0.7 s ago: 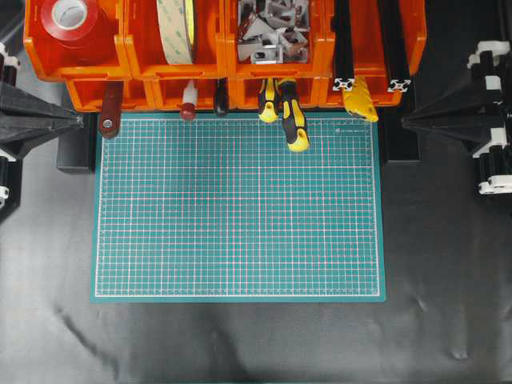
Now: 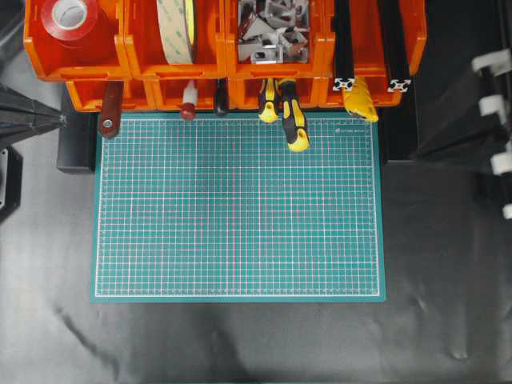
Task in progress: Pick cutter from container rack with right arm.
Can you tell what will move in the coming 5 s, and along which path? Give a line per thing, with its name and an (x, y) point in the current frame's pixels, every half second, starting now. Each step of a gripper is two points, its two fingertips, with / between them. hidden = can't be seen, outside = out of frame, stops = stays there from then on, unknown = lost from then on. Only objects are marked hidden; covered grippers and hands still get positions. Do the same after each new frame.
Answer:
yellow cutter knife: (357, 89) (357, 89) (357, 89) (357, 89) (357, 89) (357, 89) (357, 89) (356, 90) (353, 93) (351, 99) (350, 112)
robot's left gripper: (50, 121)/(49, 128) (44, 114)/(44, 121) (35, 109)/(34, 117) (35, 111)/(35, 118) (40, 118)/(39, 126) (41, 120)/(40, 127) (43, 122)/(43, 130) (42, 122)/(41, 129) (42, 122)/(41, 129) (37, 120)/(36, 128) (36, 120)/(36, 128)
robot's right gripper: (418, 163)/(416, 152) (393, 169)/(392, 158) (381, 183)/(382, 174) (373, 200)/(373, 165) (352, 188)/(359, 138) (348, 175)/(357, 128) (344, 167)/(356, 123) (342, 160)/(352, 121) (338, 156)/(342, 137) (336, 159)/(342, 140) (339, 186)/(345, 168)

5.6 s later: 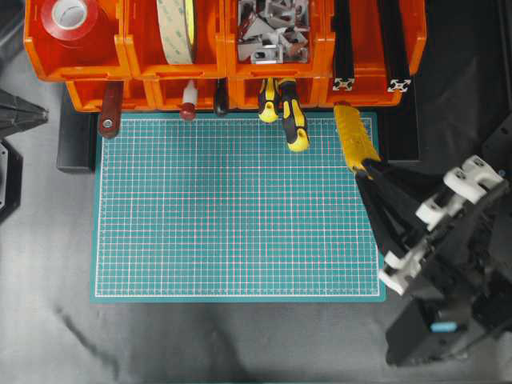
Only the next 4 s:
yellow cutter knife: (354, 138) (325, 202) (266, 245) (243, 219) (243, 213) (246, 209) (254, 210) stops
robot's left gripper: (30, 117)/(29, 124) (27, 115)/(26, 123) (21, 114)/(20, 122) (7, 105)/(6, 113) (11, 101)/(10, 109) (13, 102)/(12, 110) (14, 103)/(14, 111) (8, 102)/(8, 110) outside
robot's right gripper: (344, 219)/(351, 200) (322, 287)/(325, 268) (273, 325)/(269, 310) (255, 283)/(247, 269) (249, 263)/(240, 249) (266, 279)/(258, 263) (275, 293)/(256, 251) (272, 297)/(258, 248) (299, 284)/(288, 227)

